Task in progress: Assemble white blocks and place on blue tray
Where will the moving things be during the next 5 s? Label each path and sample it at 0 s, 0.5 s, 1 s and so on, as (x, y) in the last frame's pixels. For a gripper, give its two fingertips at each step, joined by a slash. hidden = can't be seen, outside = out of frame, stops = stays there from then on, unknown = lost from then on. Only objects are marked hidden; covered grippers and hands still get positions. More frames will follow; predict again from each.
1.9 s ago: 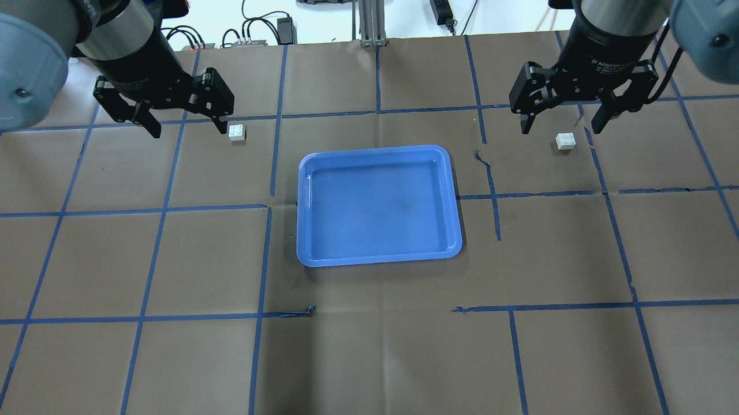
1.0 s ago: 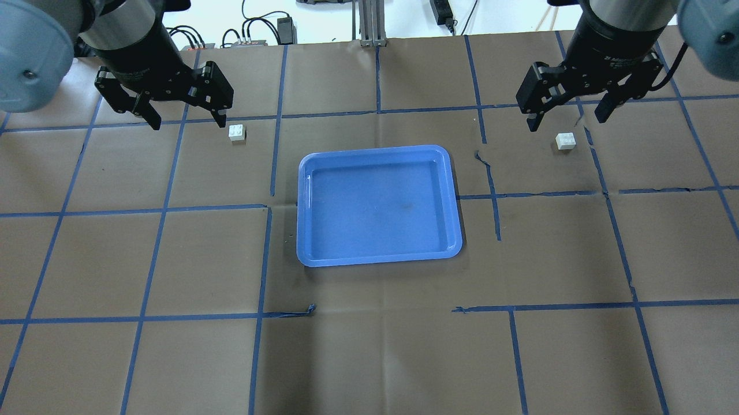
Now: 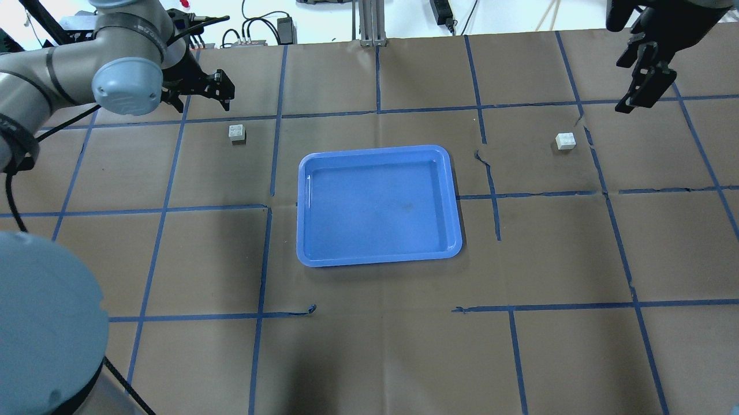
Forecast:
white block: (237, 133) (237, 133) (237, 133) (237, 132) (238, 131) (239, 131) (275, 131) (333, 156) (360, 201) (360, 207) (360, 207)
white block: (565, 141) (565, 141) (565, 141) (565, 141) (565, 141) (565, 141) (565, 143) (567, 143) (573, 128) (572, 115) (537, 128)
robot's left gripper: (184, 109)/(226, 107) (199, 109)/(231, 124) (211, 99)/(221, 129) (230, 103)/(232, 134) (237, 118)/(237, 142) (237, 122)/(237, 134) (272, 121)/(272, 135) (350, 158)/(350, 172) (358, 198)/(359, 213) (357, 182)/(359, 212) (327, 146)/(333, 188)
robot's right gripper: (619, 111)/(623, 69) (628, 86)/(617, 46) (620, 116)/(607, 81) (594, 144)/(581, 111) (584, 154)/(572, 123) (580, 159)/(568, 128) (575, 159)/(566, 135) (572, 151)/(568, 138) (578, 136)/(574, 123) (577, 122)/(573, 109) (548, 136)/(544, 122)

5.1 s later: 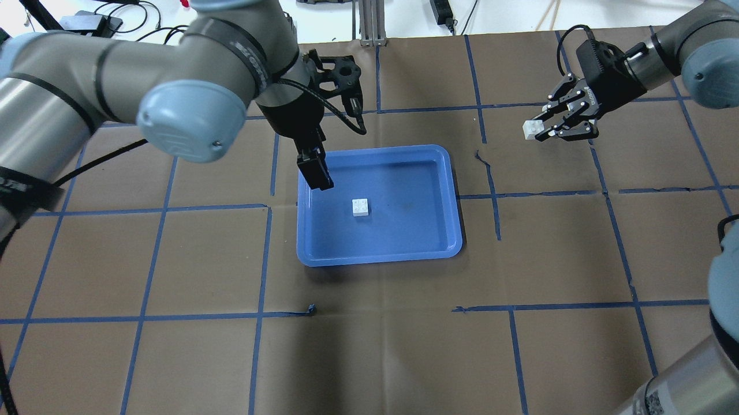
white block: (533, 129) (471, 141) (409, 153) (398, 170) (389, 186) (379, 203) stops
robot's left gripper: (320, 145)/(327, 186) (221, 137)/(253, 172) (161, 139)/(215, 151) (155, 145)/(214, 143) (156, 144)/(214, 141) (154, 141)/(213, 137) (153, 139)/(212, 135) stops
robot's right gripper: (542, 137)/(539, 123) (483, 144)/(481, 131) (417, 159)/(417, 145) (383, 188)/(383, 174) (382, 207)/(382, 193) (382, 211)/(382, 198) stops

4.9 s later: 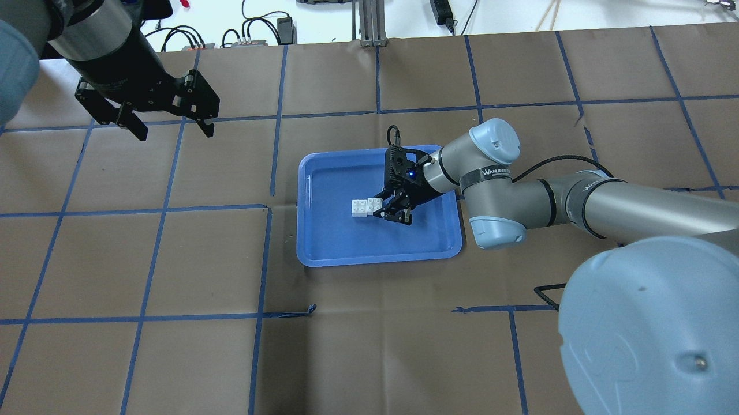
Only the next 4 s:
robot's right gripper: (377, 214)/(378, 200) (377, 216)/(378, 200) (377, 217)/(378, 199) (380, 209)/(384, 174) (416, 179)/(424, 144) (482, 150)/(498, 120) (533, 130)/(574, 110) (533, 130)/(594, 125) (515, 118)/(580, 115)

